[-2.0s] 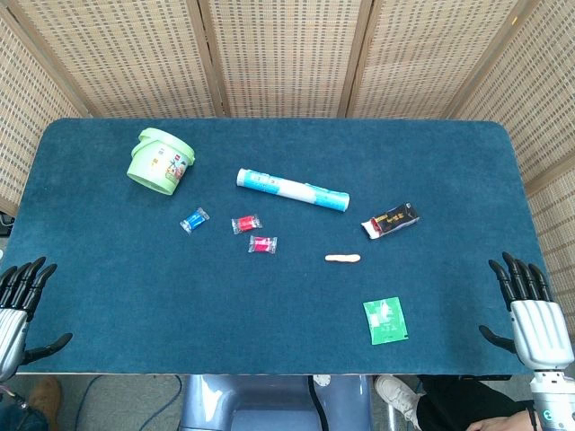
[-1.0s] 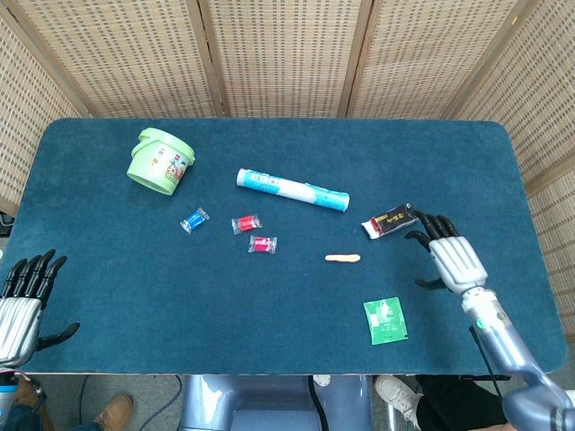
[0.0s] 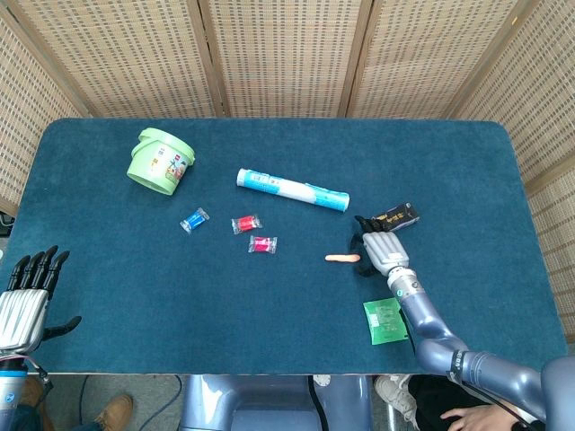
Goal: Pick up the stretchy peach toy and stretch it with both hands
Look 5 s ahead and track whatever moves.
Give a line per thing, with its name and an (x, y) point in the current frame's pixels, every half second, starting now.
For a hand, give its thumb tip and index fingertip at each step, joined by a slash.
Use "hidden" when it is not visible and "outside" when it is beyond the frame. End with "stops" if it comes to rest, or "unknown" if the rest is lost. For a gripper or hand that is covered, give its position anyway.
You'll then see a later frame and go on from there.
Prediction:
stretchy peach toy: (343, 258) (343, 258) (343, 258) (346, 260) (342, 257) (315, 241) (275, 237) (252, 253) (252, 257) stops
left robot hand: (81, 318)/(68, 252) (79, 318)/(67, 252) (79, 318)/(66, 252) (80, 318)/(67, 252) (81, 315)/(71, 250) (89, 294)/(89, 231) (132, 270)/(147, 217) (193, 275)/(209, 241) (223, 271)/(236, 248) (237, 268)/(248, 247) (244, 265)/(254, 247)
right robot hand: (356, 268)/(352, 249) (348, 266)/(343, 249) (348, 265)/(344, 252) (351, 265)/(348, 254) (347, 261)/(344, 250) (320, 246)/(318, 234) (280, 244)/(278, 233) (258, 258)/(256, 248) (257, 262)/(255, 251) stops
human hand: (460, 411)/(441, 417) (461, 413)/(446, 423) outside outside (463, 424)/(443, 429) outside outside outside (458, 422)/(438, 429) outside (478, 415)/(462, 425)

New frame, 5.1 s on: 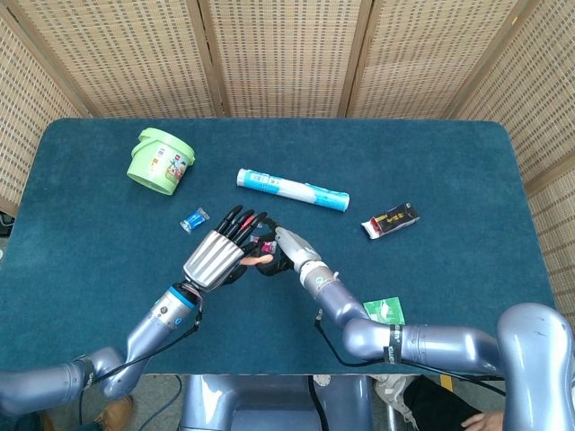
stretchy peach toy: (255, 260) (254, 263) (256, 263) (257, 263) (262, 259) (263, 253) (261, 244) (241, 224) (219, 211) (212, 212) (229, 224)
left robot hand: (245, 265)/(255, 247) (248, 267)/(259, 247) (251, 268)/(261, 248) (252, 268)/(260, 254) (252, 266)/(258, 254) (244, 259)/(247, 249) (221, 246)/(224, 235) (155, 221)/(158, 210) (76, 199)/(77, 188) (25, 188)/(25, 178) (8, 187)/(7, 176)
right robot hand: (260, 266)/(258, 255) (258, 267)/(257, 256) (259, 268)/(258, 256) (262, 268)/(260, 256) (267, 264)/(266, 253) (282, 257)/(280, 246) (300, 251)/(299, 241) (328, 237)/(328, 227) (366, 236)/(366, 226) (406, 247)/(406, 236) (449, 271)/(449, 261)
human hand: (478, 415)/(462, 425) outside (467, 422)/(447, 429) (462, 420)/(443, 429) (454, 411)/(435, 418) stops

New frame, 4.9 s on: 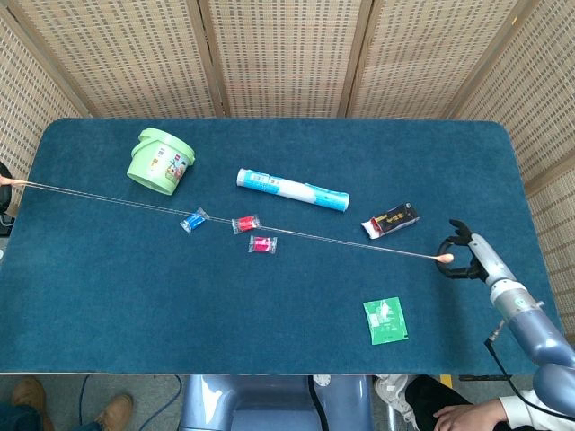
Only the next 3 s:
stretchy peach toy: (225, 221) (249, 238) (265, 251) (275, 255) (284, 244) (286, 226) (266, 224)
left robot hand: (8, 188)/(8, 177) (5, 182)/(4, 171) (25, 166)/(25, 156) (35, 137)/(34, 127) (40, 102)/(38, 92) (69, 118)/(69, 108) (79, 168)/(81, 158)
right robot hand: (440, 264)/(440, 253) (485, 300)/(486, 290) (505, 342)/(505, 332) (524, 380)/(523, 370) (540, 397)/(539, 387) (508, 341)/(508, 331) (452, 277)/(451, 267)
human hand: (453, 408)/(434, 415) (453, 408)/(434, 416) (453, 408)/(434, 416) (455, 406)/(435, 414) (462, 406)/(443, 413) (461, 415)/(442, 423) (463, 423)/(443, 428)

